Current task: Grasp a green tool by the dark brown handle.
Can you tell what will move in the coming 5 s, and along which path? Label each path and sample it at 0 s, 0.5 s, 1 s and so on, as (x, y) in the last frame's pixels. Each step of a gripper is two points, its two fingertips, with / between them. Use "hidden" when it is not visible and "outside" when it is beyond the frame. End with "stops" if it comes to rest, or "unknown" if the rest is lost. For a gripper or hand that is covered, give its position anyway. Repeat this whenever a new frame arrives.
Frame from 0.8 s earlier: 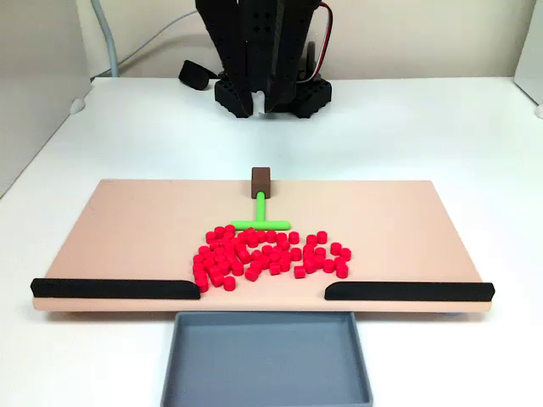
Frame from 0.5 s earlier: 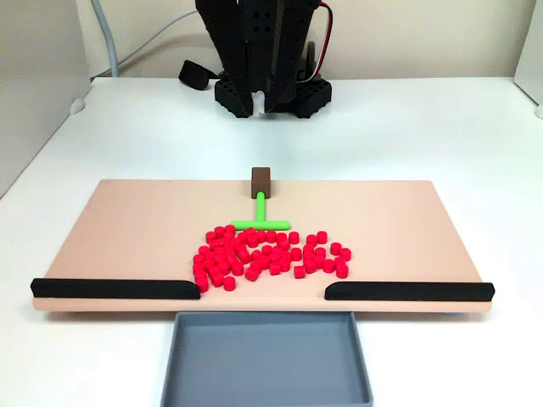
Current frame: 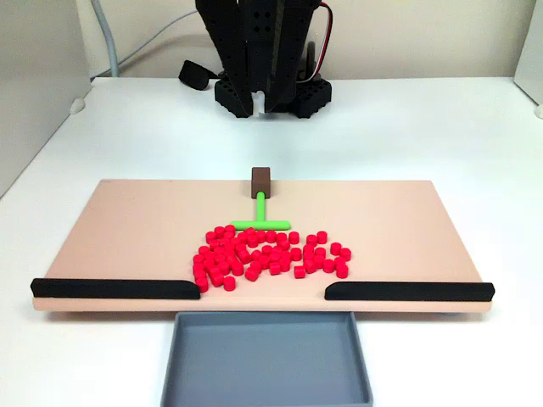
green T-shaped tool with brown handle: (260, 202) (260, 202) (260, 202) (260, 202) (260, 202) (260, 202) (260, 202) (260, 202) (263, 180) (265, 159) (266, 142)
gripper: (257, 111)/(257, 111) (257, 111)/(257, 111) (257, 120)/(257, 120) (257, 124)/(257, 124) (251, 133)/(251, 133) (250, 150)/(256, 150) (237, 165)/(274, 163) (247, 180)/(276, 178) (249, 185)/(269, 184) (252, 184)/(265, 183) (261, 113)/(274, 113)

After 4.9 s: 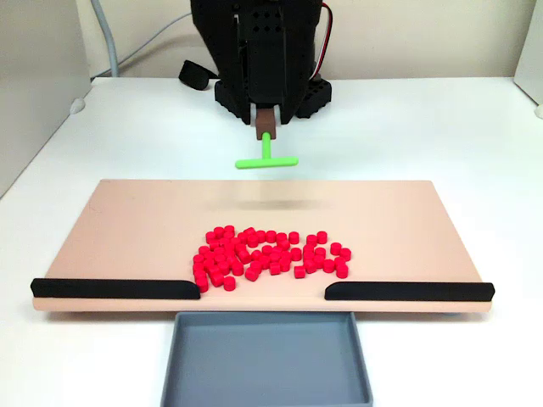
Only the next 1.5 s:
gripper: (254, 128)/(267, 128) (262, 117)/(276, 117) (250, 130)/(264, 129) (254, 130)/(268, 129)

